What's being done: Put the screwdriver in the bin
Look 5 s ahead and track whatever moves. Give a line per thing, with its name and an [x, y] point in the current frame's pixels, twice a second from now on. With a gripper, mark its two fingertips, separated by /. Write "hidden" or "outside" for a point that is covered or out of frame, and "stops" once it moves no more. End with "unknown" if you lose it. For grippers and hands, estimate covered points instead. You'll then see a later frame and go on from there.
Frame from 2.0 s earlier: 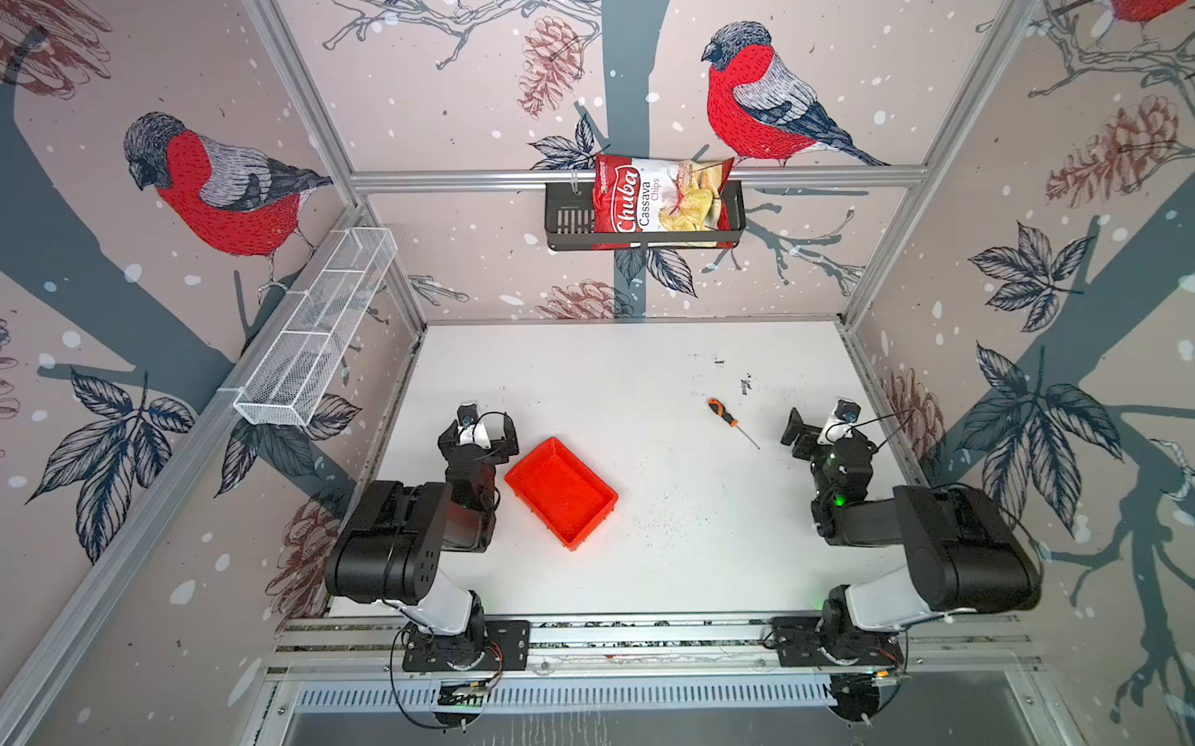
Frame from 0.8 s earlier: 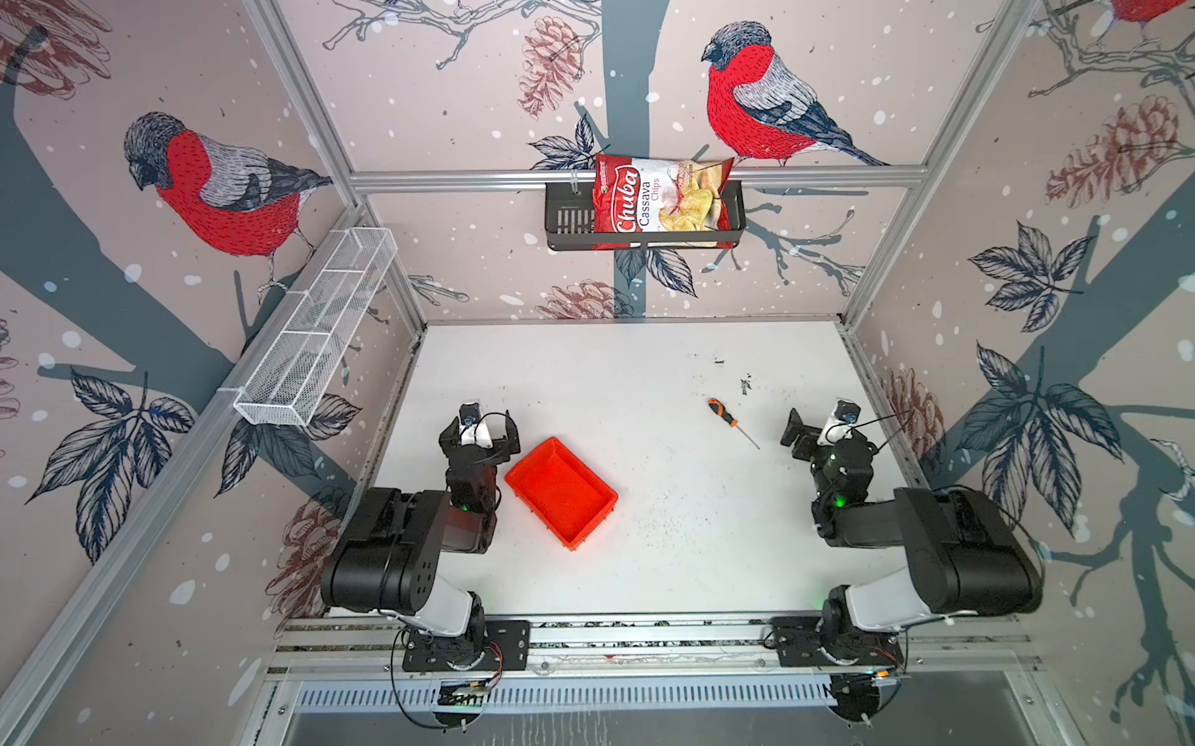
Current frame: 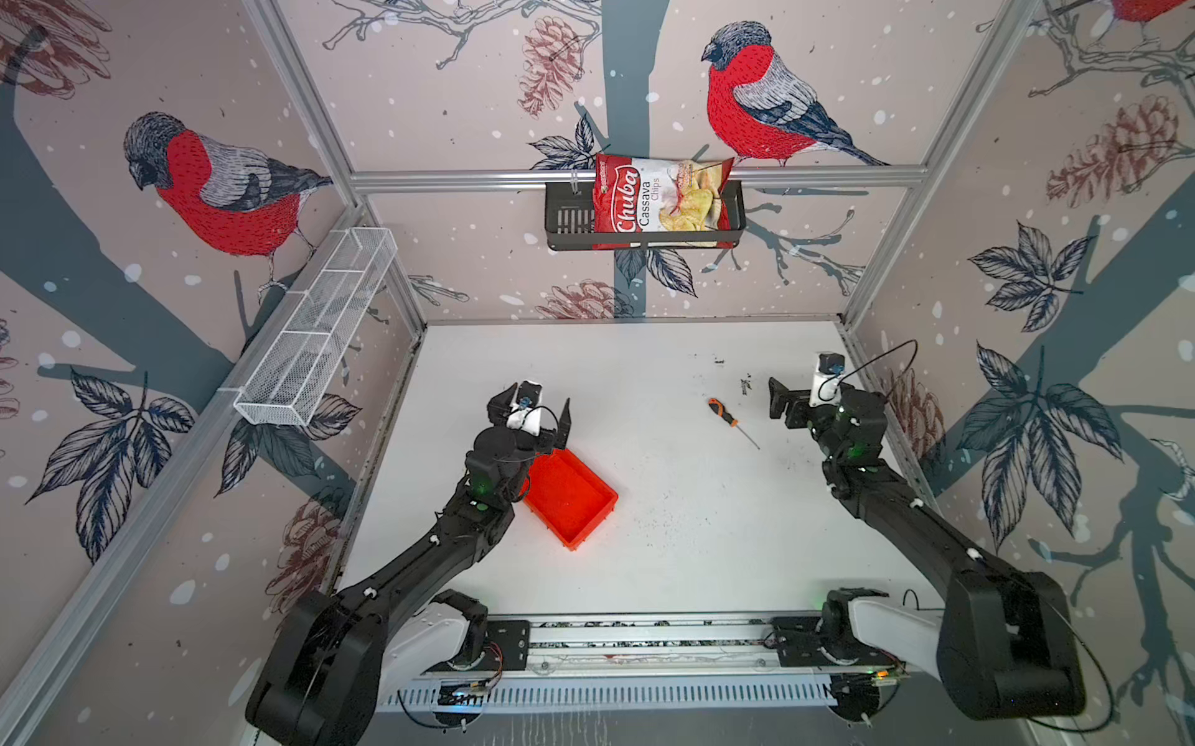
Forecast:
orange and black screwdriver: [730, 418] [730, 418] [730, 418] [730, 418] [732, 418] [737, 416] [738, 407] [728, 390] [705, 380] [678, 379] [660, 383]
left gripper: [515, 384]/[570, 397] [590, 399]/[637, 429] [633, 420]/[667, 463] [635, 420]/[670, 461] [635, 421]/[669, 463] [636, 420]/[671, 460] [641, 414]/[677, 451] [638, 400]/[680, 433] [628, 389]/[673, 408] [639, 387]/[668, 394] [646, 380]/[662, 389]
right gripper: [771, 377]/[818, 380] [728, 394]/[762, 380] [732, 421]/[745, 395] [736, 435]/[751, 412] [736, 434]/[748, 418] [738, 430]/[746, 423] [739, 422]/[746, 416] [731, 407]/[738, 401] [709, 396]/[716, 391] [682, 394]/[690, 390] [664, 400]/[671, 394]

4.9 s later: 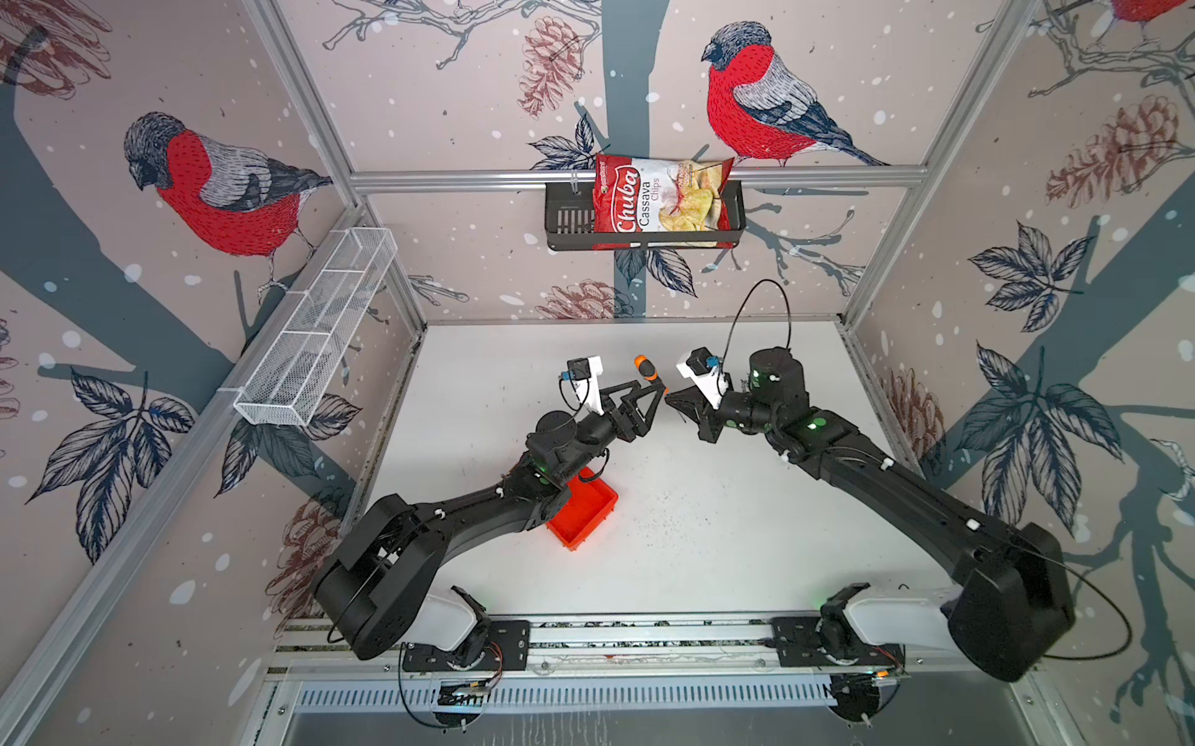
orange and black screwdriver: [661, 382] [655, 388] [649, 393] [624, 401] [573, 420] [555, 464] [560, 481] [566, 490] stops
left gripper: [646, 380]/[663, 390] [647, 378]/[657, 386] [646, 377]/[652, 385] [621, 384]/[627, 391] [567, 403]/[576, 408] [545, 446]/[558, 449] [550, 466]/[563, 466] [555, 478]/[569, 475] [557, 474]/[578, 470] [548, 464]/[584, 459] [535, 419]/[578, 416]
right gripper: [665, 399]/[672, 394] [661, 403]/[669, 397] [658, 409]/[666, 397] [651, 421]/[662, 392] [637, 435]/[653, 390] [614, 455]/[624, 407] [612, 466]/[619, 417] [611, 475]/[617, 425] [614, 475]/[620, 425] [621, 463]/[631, 415] [652, 426]/[675, 388]

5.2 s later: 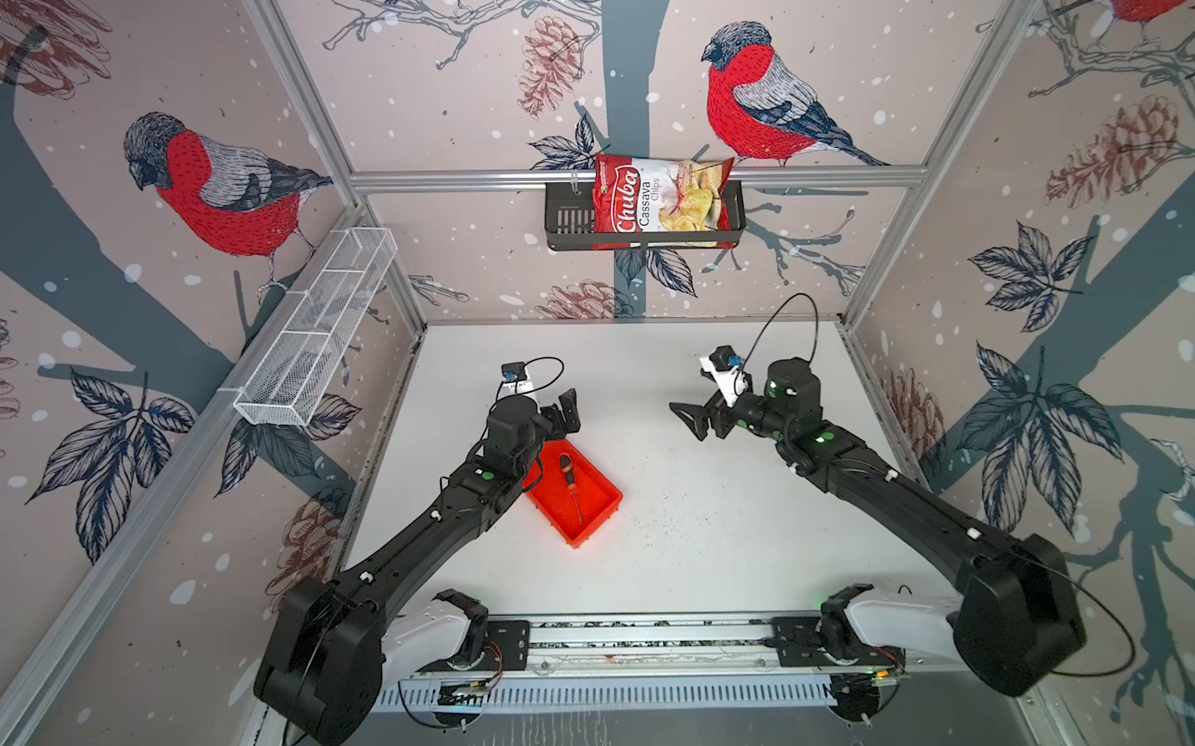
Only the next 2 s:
left gripper: [528, 392]/[573, 390] [487, 386]/[534, 386] [471, 414]/[521, 410] [459, 421]/[511, 416] [457, 421]/[510, 416]
right gripper: [670, 405]/[702, 373] [746, 376]/[791, 378] [783, 399]/[829, 405] [787, 415]/[834, 421] [790, 407]/[836, 414]

